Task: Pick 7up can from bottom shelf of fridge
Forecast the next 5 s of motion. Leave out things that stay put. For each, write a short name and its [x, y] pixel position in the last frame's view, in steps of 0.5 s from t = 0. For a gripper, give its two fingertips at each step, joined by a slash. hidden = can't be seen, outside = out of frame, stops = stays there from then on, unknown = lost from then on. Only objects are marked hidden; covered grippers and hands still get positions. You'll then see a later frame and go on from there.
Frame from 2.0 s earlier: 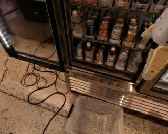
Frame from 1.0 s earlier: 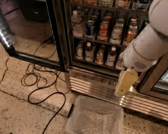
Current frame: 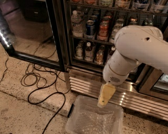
robot gripper: [100, 106]/[106, 70] [88, 112]/[98, 78] [80, 113]/[93, 80] [75, 112]/[89, 81] [70, 111]/[86, 81] [67, 109]/[83, 82] [63, 104]/[82, 81] [62, 102]/[82, 81] [62, 95]/[83, 81] [62, 92]/[83, 79] [61, 88]/[82, 76]

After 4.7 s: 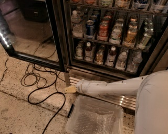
robot gripper: [61, 91]/[83, 79] [60, 86]/[82, 74] [59, 81]/[81, 70] [59, 77]/[81, 67] [61, 73]/[82, 65] [63, 69]/[83, 63] [66, 65]/[82, 61] [69, 61]/[82, 59] [69, 60]/[81, 57] [69, 58]/[82, 55] [70, 56]/[82, 54]

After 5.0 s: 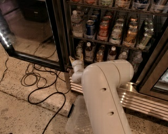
robot gripper: [70, 56]/[82, 54] [70, 55]/[83, 53] [71, 54]/[84, 52] [72, 54]/[84, 52] [74, 52]/[85, 49] [74, 51]/[85, 49] stops

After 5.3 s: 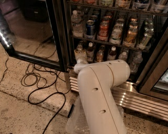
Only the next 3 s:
7up can: [80, 51] [81, 51] [81, 51] [81, 51] [81, 52] [83, 55] [85, 60]
robot gripper: [75, 50]/[85, 49] [75, 49]/[86, 49] [75, 49]/[86, 48] [75, 50]/[87, 49] [76, 51]/[87, 50] [77, 54]/[89, 53] [79, 59]/[91, 58]

